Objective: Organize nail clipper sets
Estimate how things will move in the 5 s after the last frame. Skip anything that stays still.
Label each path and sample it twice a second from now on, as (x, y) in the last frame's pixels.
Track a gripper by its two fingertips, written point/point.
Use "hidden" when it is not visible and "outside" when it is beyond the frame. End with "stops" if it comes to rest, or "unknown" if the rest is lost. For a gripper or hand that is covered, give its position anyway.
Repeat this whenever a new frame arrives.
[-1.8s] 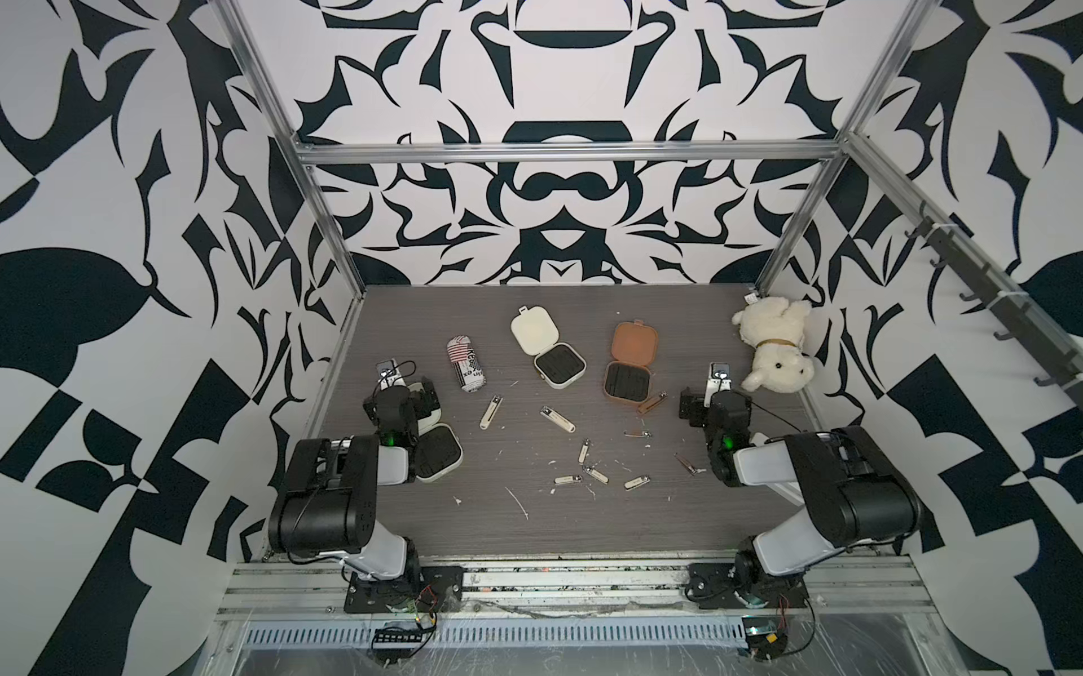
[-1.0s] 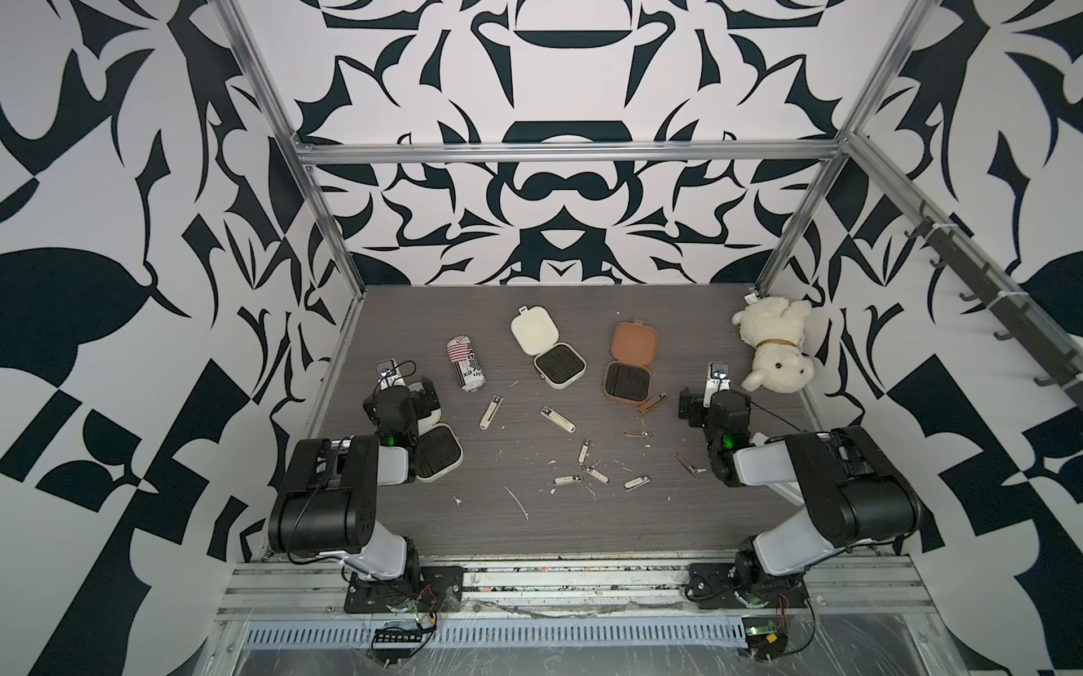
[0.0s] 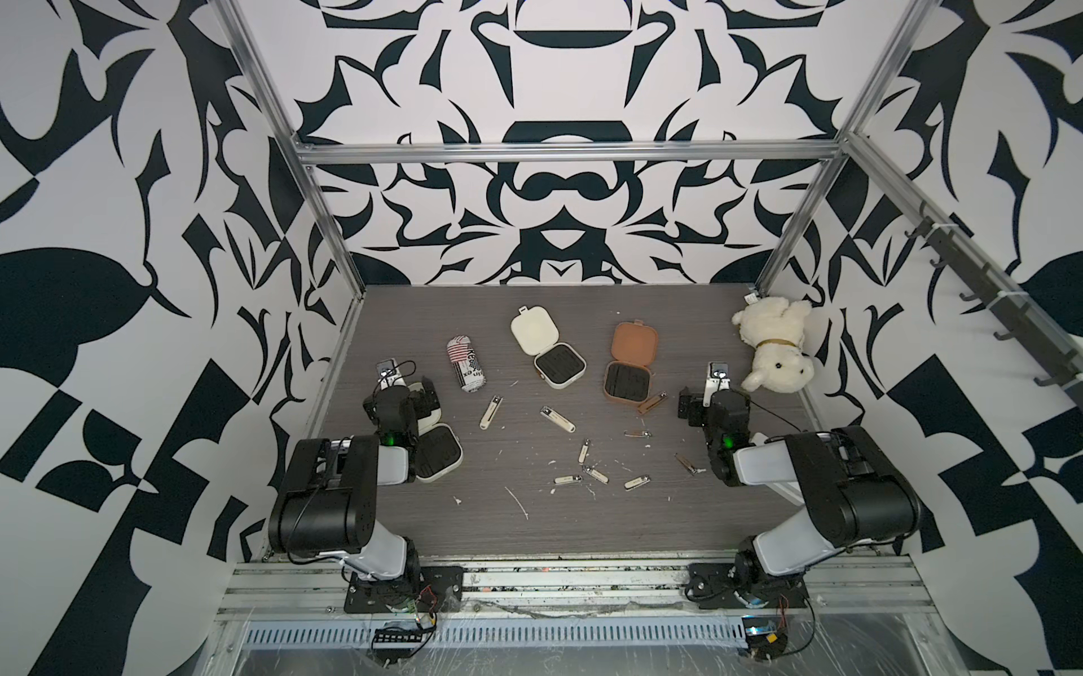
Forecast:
brown clipper case: (631, 363) (631, 363) (631, 363) (631, 363) (631, 363) (631, 363) (631, 363) (631, 363) (621, 371) (571, 393) (519, 429)
robot's left gripper: (380, 391)/(422, 377) (360, 351)/(401, 326) (441, 406)/(457, 390) (482, 456)/(500, 441) (487, 448)/(505, 433) (487, 446)/(504, 431) (486, 449)/(503, 433) (485, 450)/(502, 434) (484, 449)/(501, 432) (467, 444)/(486, 426) (426, 443)/(441, 420)
robot's right gripper: (688, 387)/(731, 390) (728, 351)/(759, 365) (694, 407)/(711, 415) (659, 439)/(677, 442) (656, 407)/(677, 413) (656, 373)/(671, 379) (648, 373)/(655, 375) (647, 378)/(652, 379) (640, 381)/(640, 382) (599, 387)/(600, 387) (532, 436)/(533, 436)

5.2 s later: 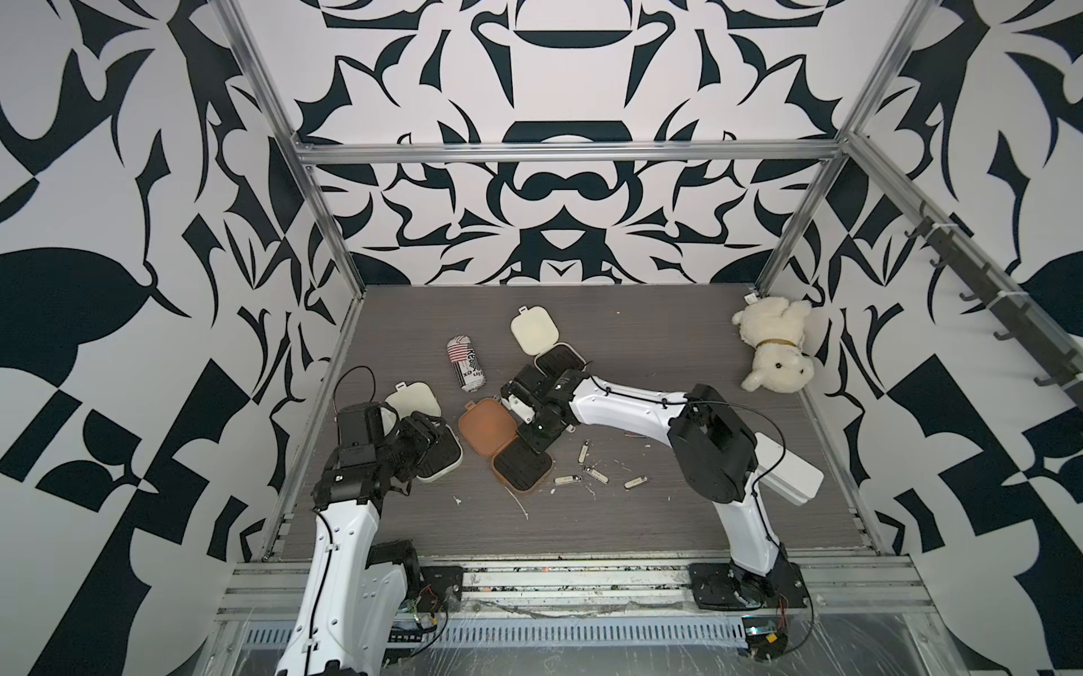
brown nail clipper: hidden hidden hidden (653, 407) (653, 407) (654, 409) (657, 412) (618, 431) (550, 466) (542, 468) (536, 470)
robot's left gripper: (429, 445)/(444, 421) (440, 457)/(453, 434) (478, 469)/(497, 452) (493, 458)/(514, 443) (494, 455)/(515, 440) (494, 458)/(514, 443) (493, 458)/(514, 442) (471, 456)/(492, 438) (457, 459)/(477, 439) stops
robot's right gripper: (529, 439)/(530, 438) (530, 442)/(539, 433) (622, 407)/(642, 408) (651, 410)/(673, 417) (646, 394)/(669, 403) (645, 391)/(661, 396) (653, 402)/(661, 403) (592, 409)/(600, 407) (528, 455)/(534, 450) (517, 457)/(523, 452) (515, 458)/(520, 453)

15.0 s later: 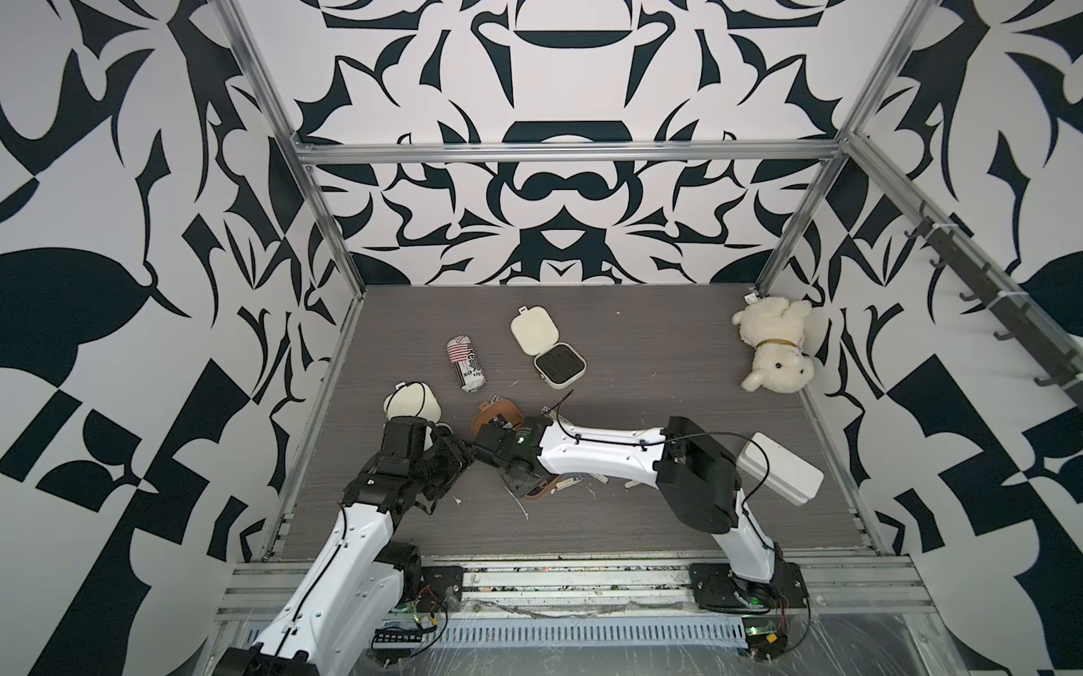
robot's right gripper: (526, 477)/(528, 475) (526, 479)/(528, 477) (514, 475)/(517, 473) (501, 477)/(510, 470) (504, 475)/(515, 468) stops

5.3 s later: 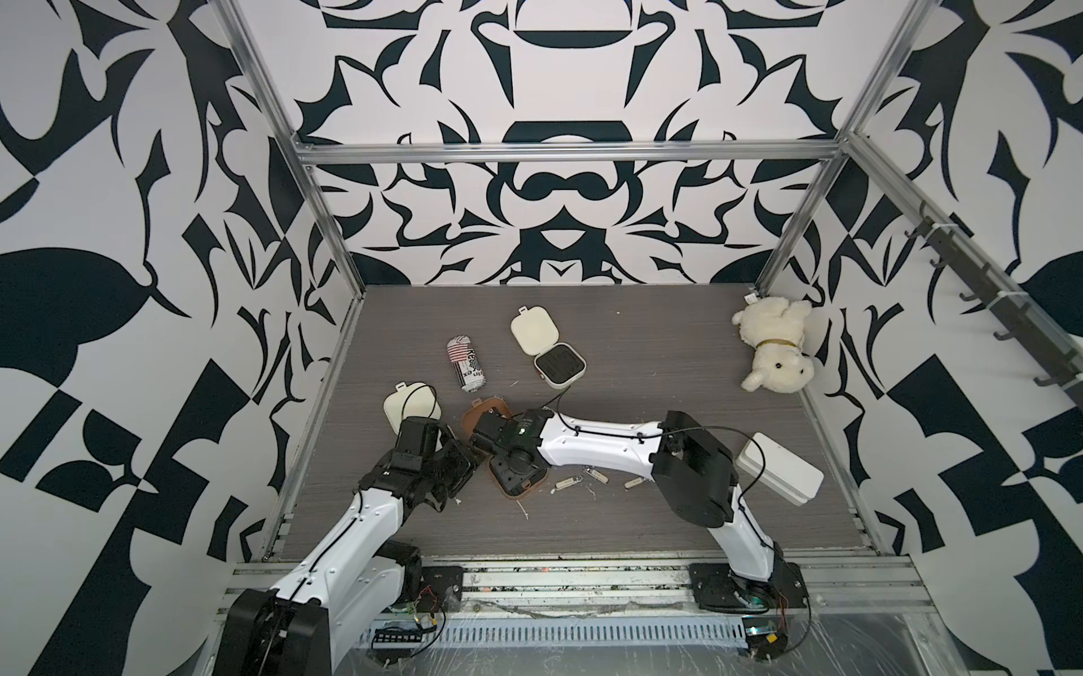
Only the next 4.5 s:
robot's left gripper: (471, 472)/(484, 456) (472, 472)/(485, 455) (471, 472)/(485, 455) (471, 472)/(485, 456) (471, 472)/(484, 456) (471, 472)/(485, 455) (485, 467)/(502, 451) stops
robot's right gripper: (505, 472)/(521, 461) (506, 469)/(522, 459) (509, 467)/(514, 464) (510, 472)/(514, 470) (509, 470)/(513, 468) (501, 462)/(512, 456) (598, 446)/(623, 442) (655, 446)/(683, 451) (658, 452)/(674, 455) (652, 446)/(658, 447)

